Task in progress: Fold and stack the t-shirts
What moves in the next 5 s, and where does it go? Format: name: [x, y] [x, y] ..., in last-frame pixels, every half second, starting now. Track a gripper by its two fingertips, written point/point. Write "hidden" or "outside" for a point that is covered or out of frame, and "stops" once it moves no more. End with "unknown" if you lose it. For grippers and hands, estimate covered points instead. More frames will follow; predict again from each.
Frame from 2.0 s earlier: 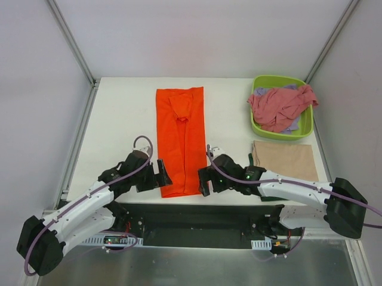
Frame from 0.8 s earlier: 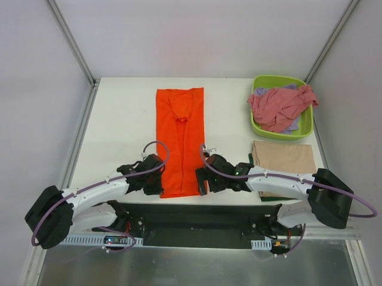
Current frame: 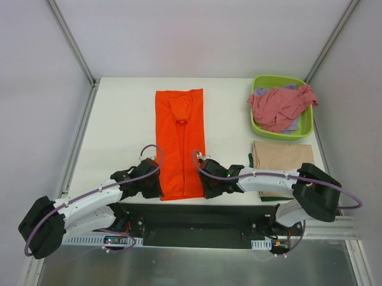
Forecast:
orange t-shirt: [181, 145] [181, 151] [180, 141] [179, 131] [179, 128] [179, 127] [179, 127] [179, 127] [179, 128] [182, 131] [182, 132]
robot's left gripper: [162, 195]/[163, 195] [164, 202]/[165, 202] [168, 180]/[168, 180] [160, 148]/[160, 148] [159, 132]/[160, 132] [159, 133]/[160, 132] [150, 133]/[169, 126] [154, 140]/[172, 133] [157, 157]/[174, 149] [154, 159]/[171, 152] [152, 168]/[168, 161]
robot's right gripper: [205, 196]/[207, 195] [208, 201]/[208, 201] [202, 174]/[202, 174] [197, 144]/[197, 144] [196, 129]/[196, 129] [198, 127]/[199, 127] [193, 126]/[205, 124] [182, 140]/[195, 137] [186, 158]/[199, 156] [191, 162]/[206, 160] [202, 161]/[218, 156]

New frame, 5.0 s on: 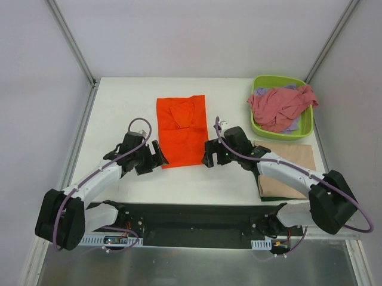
orange t-shirt: [182, 132] [182, 132] [182, 132] [182, 132] [184, 136] [187, 155] [185, 169] [186, 166] [190, 161] [194, 159] [197, 160]
robot's left gripper: [153, 169]/[168, 162] [160, 168]/[165, 165] [163, 165]/[164, 165] [163, 165]/[163, 165] [161, 167]/[161, 167] [153, 168]/[154, 168] [150, 160]/[151, 160] [158, 148]/[158, 148] [167, 134]/[168, 133] [181, 129]/[182, 129] [178, 128]/[193, 125]
robot's right gripper: [202, 161]/[219, 156] [203, 164]/[219, 160] [203, 164]/[218, 162] [204, 161]/[212, 161] [207, 165]/[207, 165] [198, 189]/[198, 189] [198, 194]/[198, 194] [206, 178]/[206, 178] [216, 162]/[216, 162] [227, 159]/[227, 159] [227, 151]/[234, 155]

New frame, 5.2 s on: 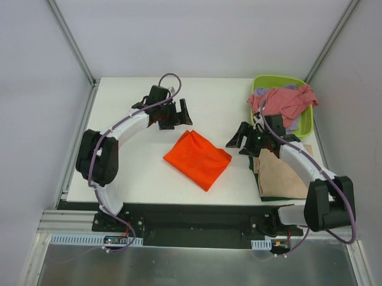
robot's left gripper: [176, 127]/[193, 123] [193, 134]/[210, 131] [183, 136]/[198, 130] [161, 143]/[179, 137] [157, 153]/[174, 147] [166, 151]/[181, 146] [175, 148]/[175, 148] [169, 152]/[175, 151] [170, 137]/[176, 136] [172, 139]/[173, 139] [172, 136]/[173, 136]
robot's right gripper: [226, 146]/[239, 152] [209, 158]/[222, 162] [211, 147]/[226, 150] [227, 131]/[246, 132] [229, 151]/[246, 154] [223, 152]/[242, 154] [222, 154]/[240, 156] [218, 148]/[235, 149] [212, 138]/[230, 139] [214, 139]/[222, 139] [217, 139]/[217, 139]

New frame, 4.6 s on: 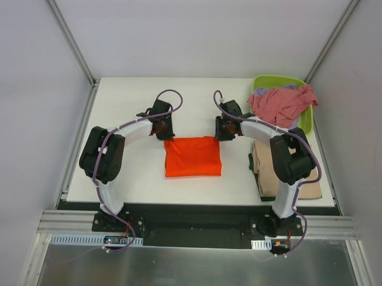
orange t-shirt: [193, 157] [192, 157] [191, 158] [189, 159] [189, 159] [189, 159] [191, 158] [193, 157] [193, 157] [191, 157] [207, 165]
robot's left gripper: [173, 139]/[173, 139] [171, 136]/[172, 136] [166, 139]/[166, 139] [163, 140]/[164, 140] [156, 139]/[174, 135] [165, 135]/[182, 131] [171, 147]/[187, 143] [161, 137]/[178, 133] [148, 154]/[166, 148] stops
robot's right gripper: [215, 139]/[220, 140] [217, 137]/[217, 137] [212, 138]/[212, 138] [214, 139]/[214, 139] [212, 132]/[224, 131] [188, 140]/[202, 140] [200, 140]/[214, 144] [208, 141]/[225, 140] [206, 149]/[224, 148] [203, 152]/[215, 152] [218, 158]/[218, 158]

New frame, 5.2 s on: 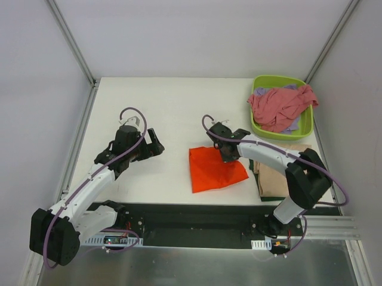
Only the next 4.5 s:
orange t-shirt: [215, 169] [247, 170] [262, 169] [264, 166] [271, 166] [276, 166] [278, 167] [280, 166] [283, 167] [283, 167]
robot's left gripper: [145, 153]/[163, 147] [137, 154]/[157, 148] stops
robot's right gripper: [231, 158]/[232, 158] [260, 152]/[261, 152] [272, 151]/[272, 151] [272, 148]/[272, 147] [279, 148]/[280, 148] [291, 149]/[292, 149] [297, 151]/[297, 151] [298, 152]/[299, 152] [293, 158]/[316, 155] [287, 142]/[311, 147]

